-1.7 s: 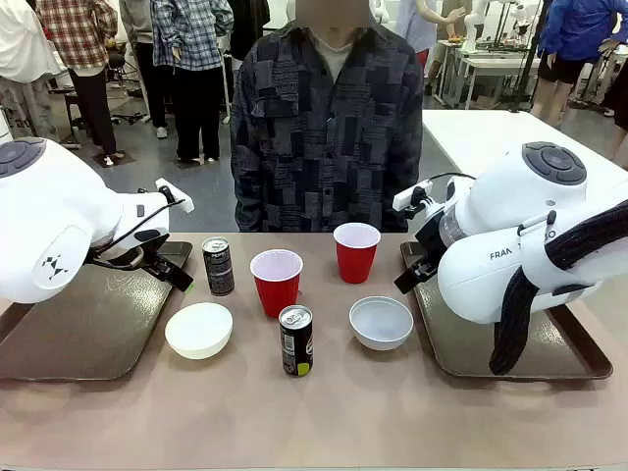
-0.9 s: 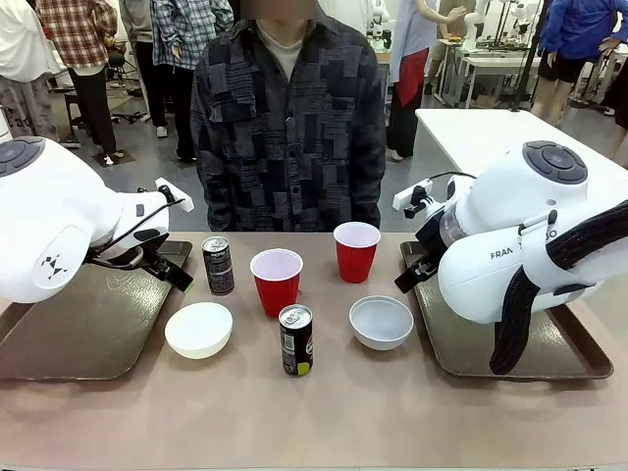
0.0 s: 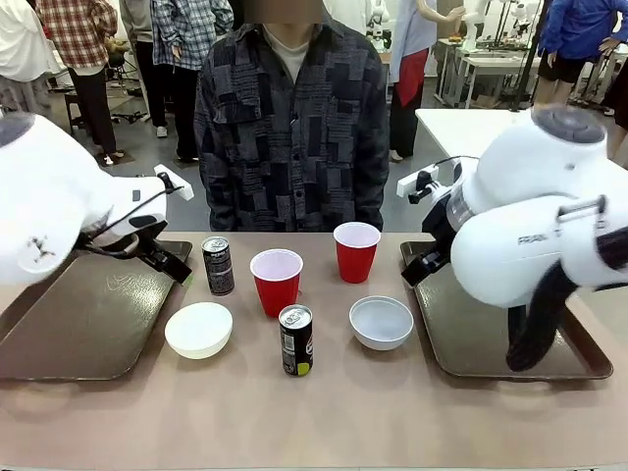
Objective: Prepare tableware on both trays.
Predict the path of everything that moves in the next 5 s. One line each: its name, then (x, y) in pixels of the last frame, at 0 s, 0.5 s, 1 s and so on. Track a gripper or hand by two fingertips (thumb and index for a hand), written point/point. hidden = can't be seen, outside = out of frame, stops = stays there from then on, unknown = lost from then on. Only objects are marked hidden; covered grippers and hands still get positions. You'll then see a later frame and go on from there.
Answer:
hand on the left: outside outside outside outside outside outside outside outside (241, 235)/(225, 245) (273, 256)/(242, 280) (293, 274)/(257, 298)
robot's left gripper: (187, 281)/(155, 259) (156, 284)/(125, 260) (134, 279)/(101, 256) (136, 262)/(106, 251) (61, 189)/(52, 219) outside outside stops
robot's right gripper: (444, 261)/(409, 283) (505, 267)/(455, 293) (523, 285)/(469, 311) (520, 286)/(469, 295) (615, 258)/(599, 216) outside outside outside outside outside outside

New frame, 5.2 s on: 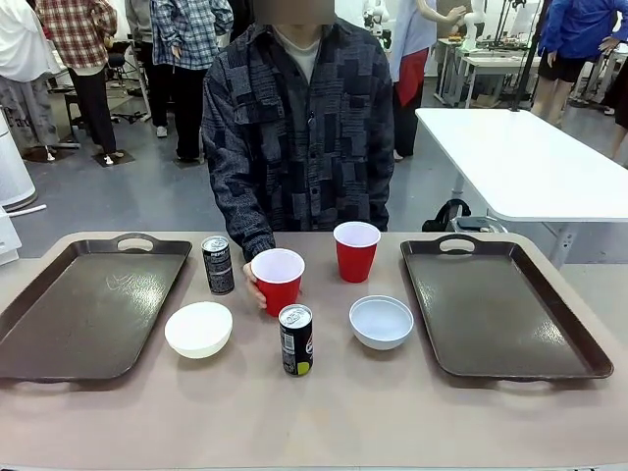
red plastic cup: (278, 283) (281, 183) (279, 123) (188, 175) (79, 250) (62, 267) stops
pale blue bowl: (381, 323) (381, 323) (381, 323) (381, 323) (381, 323) (380, 323) (379, 323) (374, 323) (367, 324) (401, 296) (424, 283)
hand on the left: (297, 281)/(263, 300) (271, 184)/(292, 198) (251, 132)/(304, 140) (193, 168)/(188, 193) (105, 241)/(59, 257) outside outside outside outside outside outside
robot's right gripper: outside (568, 257)/(503, 235) (493, 277)/(435, 264) (491, 275)/(434, 261) (446, 300)/(393, 296) (424, 311)/(377, 310) (410, 328)/(377, 328) (399, 329)/(392, 329) (399, 328)/(393, 328) (423, 306)/(421, 306) (467, 281)/(465, 281)

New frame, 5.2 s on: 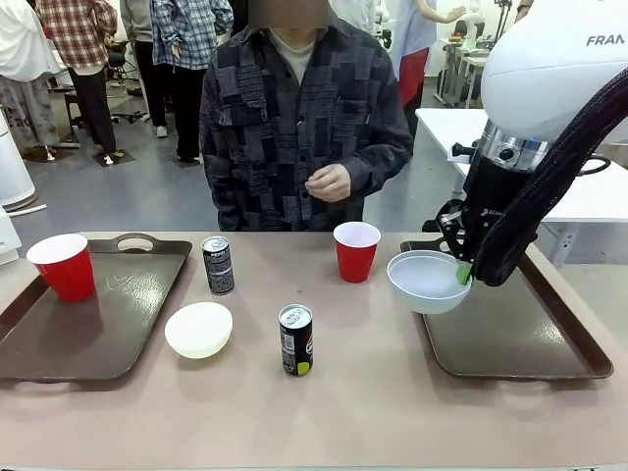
black soda can: (296, 339) (296, 339) (302, 329) (330, 276) (441, 235) (488, 268) stops
pale blue bowl: (430, 282) (499, 285) (547, 279) (530, 274) (503, 289) (525, 295) (517, 305) (495, 294) (480, 311) (473, 320) (473, 320)
hand on the right: (310, 178)/(306, 185) (291, 280)/(324, 307) (293, 298)/(308, 325) (321, 245)/(336, 270) (431, 211)/(458, 225) (474, 253)/(510, 256) (491, 224)/(507, 224) (412, 234)/(424, 237) outside outside outside
robot's right gripper: (466, 282)/(464, 282) (537, 289)/(535, 289) (591, 288)/(588, 288) (567, 285)/(565, 284) (539, 299)/(537, 299) (570, 304)/(567, 303) (562, 319)/(559, 318) (529, 298)/(527, 297) (512, 323)/(510, 322) (526, 332)/(484, 321) (534, 322)/(492, 313)

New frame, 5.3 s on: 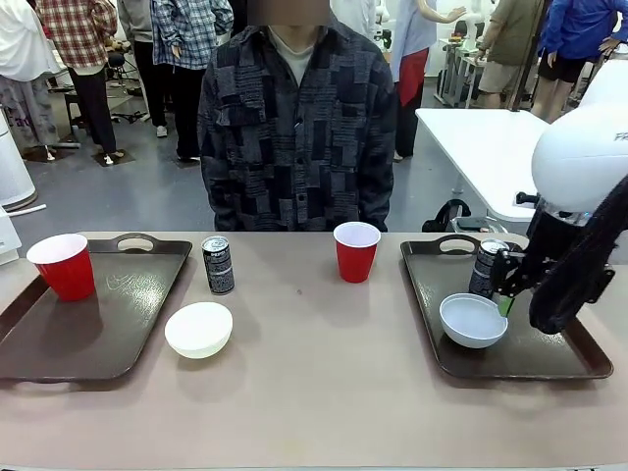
black soda can: (218, 266) (218, 266) (218, 266) (218, 266) (218, 266) (218, 266) (230, 248) (279, 167) (299, 119) (296, 159) (293, 190)
hand on the left: outside outside outside (233, 206)/(232, 217) (234, 234)/(193, 257) (237, 260)/(214, 267) (245, 246)/(233, 258) (270, 147)/(300, 164) (285, 105)/(319, 119) (283, 143)/(311, 155) (269, 182)/(288, 192)
robot's left gripper: outside outside outside outside (6, 205)/outside (64, 218)/(8, 222) (107, 256)/(52, 254) (138, 294)/(89, 291) (150, 303)/(102, 300) (155, 300)/(107, 298) (188, 307)/(143, 303)
robot's right gripper: (559, 320)/(500, 311) (593, 317)/(524, 311) (592, 320)/(523, 314) (592, 320)/(523, 314) (612, 305)/(552, 279) outside outside stops

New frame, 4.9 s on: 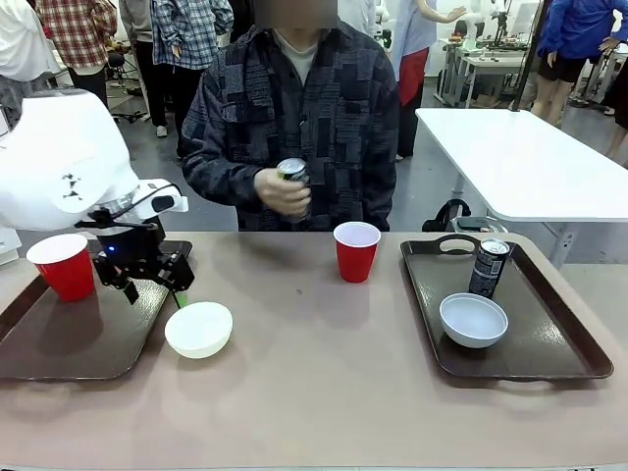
black soda can: (293, 190) hidden hidden hidden (123, 274) stops
white bowl: (198, 330) (198, 330) (198, 330) (198, 330) (198, 330) (198, 330) (200, 331) (192, 327) (163, 315) (125, 304) (76, 305)
hand on the left: (281, 174)/(304, 184) (221, 216)/(223, 220) (162, 259)/(142, 255) outside outside outside outside outside outside outside outside
robot's left gripper: (182, 304)/(136, 301) (191, 312)/(147, 308) (145, 346)/(97, 334) (152, 337)/(101, 329) (189, 318)/(144, 315) (192, 336)/(164, 333) (184, 336)/(176, 335) (179, 330)/(177, 329) (161, 310)/(159, 310) (100, 309)/(98, 309) (37, 307)/(34, 307)

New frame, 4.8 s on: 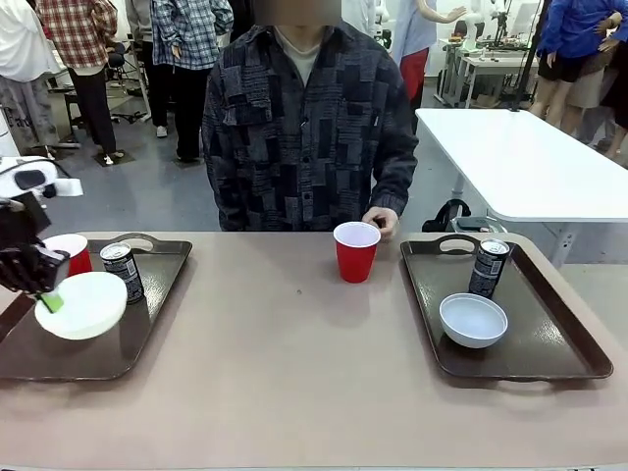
red plastic cup: (356, 252) (350, 251) (331, 223) (300, 121) (333, 131) (399, 188) (449, 258) stops
white bowl: (80, 305) (70, 306) (81, 318) (87, 322) stops
hand on the right: (362, 224)/(380, 236) (340, 238)/(368, 249) (317, 219)/(340, 241) (318, 121)/(281, 136) (342, 128)/(322, 146) (378, 177)/(412, 204) (424, 247)/(469, 255) (420, 238)/(463, 233) outside outside outside
robot's left gripper: (56, 308)/(54, 308) (38, 309)/(36, 309) (57, 324)/(55, 325) (77, 324)/(44, 329) (76, 323)/(47, 326) (81, 305)/(32, 311) (73, 297)/(20, 301) (68, 297)/(14, 300) (69, 298)/(15, 302) (49, 274)/(8, 297) outside

